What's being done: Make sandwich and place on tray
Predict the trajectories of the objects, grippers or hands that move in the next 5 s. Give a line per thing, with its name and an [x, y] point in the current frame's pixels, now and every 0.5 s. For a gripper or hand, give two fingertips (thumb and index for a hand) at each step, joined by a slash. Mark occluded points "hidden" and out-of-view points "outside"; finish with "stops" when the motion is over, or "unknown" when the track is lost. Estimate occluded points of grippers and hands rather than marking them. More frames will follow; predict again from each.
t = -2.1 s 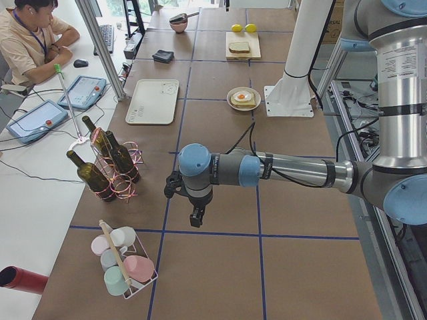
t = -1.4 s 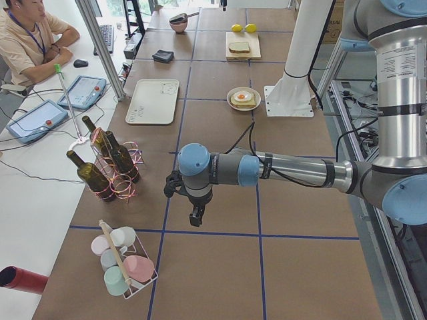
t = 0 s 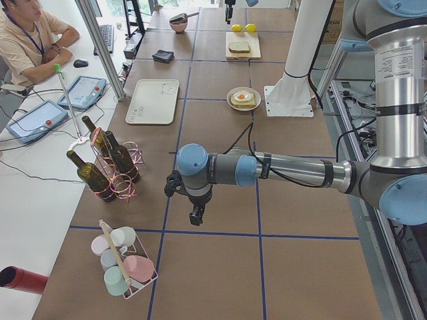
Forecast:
top bread slice: [239, 47] [239, 47] [239, 47] [239, 47] [239, 47] [239, 47] [239, 47] [239, 47] [237, 47] [230, 50] [231, 62]
robot's right gripper: [229, 27]/[228, 24] [235, 43]/[234, 40] [241, 44]/[239, 41] [244, 44]/[242, 42] [245, 45]/[243, 43] [245, 46]/[244, 44] [245, 45]/[245, 45] [246, 44]/[246, 44] [245, 41]/[244, 41] [237, 44]/[237, 44] [229, 49]/[229, 49]

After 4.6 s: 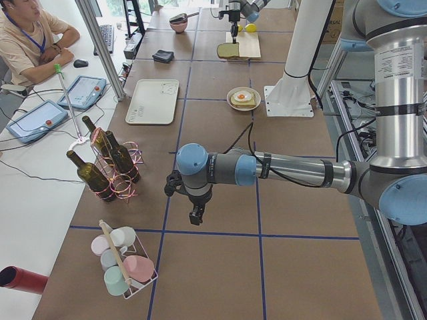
top bread slice: [228, 51] [231, 64] [235, 78] [240, 90] [241, 95] [241, 95] [241, 95] [241, 95] [241, 95] hidden hidden
robot's left gripper: [200, 221]/[208, 199] [200, 221]/[208, 199] [199, 220]/[207, 198] [199, 220]/[207, 198] [199, 220]/[207, 198] [199, 219]/[207, 198] [198, 218]/[207, 197] [182, 203]/[193, 183] [162, 179]/[176, 161] [185, 141]/[196, 126] [219, 113]/[222, 98]
robot's right gripper: [235, 45]/[235, 45] [229, 52]/[229, 52] [239, 72]/[239, 72] [248, 86]/[248, 86] [247, 90]/[247, 90] [243, 86]/[241, 86] [230, 72]/[229, 71] [213, 53]/[211, 49] [210, 26]/[206, 21] [216, 5]/[212, 0] [219, 4]/outside

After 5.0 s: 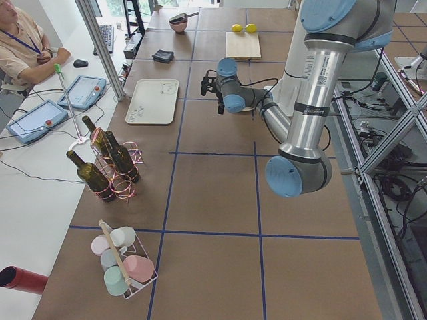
top bread slice: hidden hidden hidden [241, 95] [241, 95] [241, 95] [240, 93] [218, 90] [192, 87] [166, 84] [156, 89]
round white plate: [244, 99] [244, 99] [244, 99] [244, 99] [244, 99] [244, 99] [243, 96] [220, 93] [194, 89] [169, 86] [159, 91]
bread slice with fried egg: hidden hidden hidden [243, 99] [243, 99] [243, 99] [242, 96] [220, 93] [194, 90] [168, 87] [158, 91]
human hand on the right: [41, 53]/[39, 61] [47, 50]/[48, 55] [53, 47]/[57, 49] [55, 46]/[61, 47] [55, 47]/[60, 48] [55, 47]/[60, 49] [55, 47]/[60, 49] [54, 49]/[57, 52] [53, 52]/[54, 56] [52, 54]/[51, 60] [52, 55]/[51, 60]
robot's left gripper: [220, 113]/[223, 98] [234, 113]/[234, 100] [238, 114]/[238, 106] [241, 113]/[241, 107] [242, 113]/[242, 108] [244, 113]/[244, 110] [244, 108]/[244, 107] [228, 100]/[229, 100] [197, 98]/[197, 97] [167, 98]/[167, 97] [153, 103]/[153, 103]

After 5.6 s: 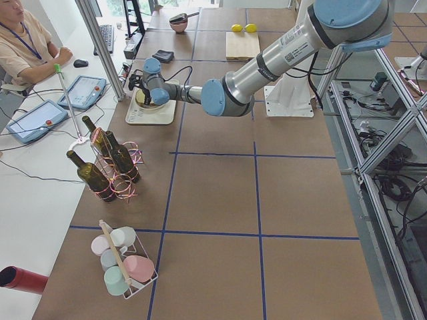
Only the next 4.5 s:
human hand on the left: [62, 47]/[67, 50] [62, 47]/[67, 50] [62, 47]/[67, 50] [62, 47]/[67, 50] [63, 47]/[68, 50] [59, 46]/[65, 48] [53, 42]/[58, 46] [52, 48]/[58, 52] [53, 55]/[58, 60] [53, 62]/[59, 67]
human hand on the right: [53, 55]/[51, 60] [53, 55]/[51, 60] [53, 55]/[51, 60] [53, 55]/[51, 60] [53, 54]/[52, 60] [52, 51]/[52, 56] [50, 45]/[53, 49] [51, 46]/[54, 50] [52, 49]/[55, 53] [53, 51]/[56, 56]
robot's left gripper: [148, 107]/[150, 101] [149, 103]/[153, 90] [169, 107]/[175, 93] [180, 123]/[188, 109] [187, 175]/[198, 158] [213, 217]/[217, 194] [220, 224]/[222, 200] [217, 224]/[220, 201] [217, 231]/[222, 207] [221, 235]/[226, 211]

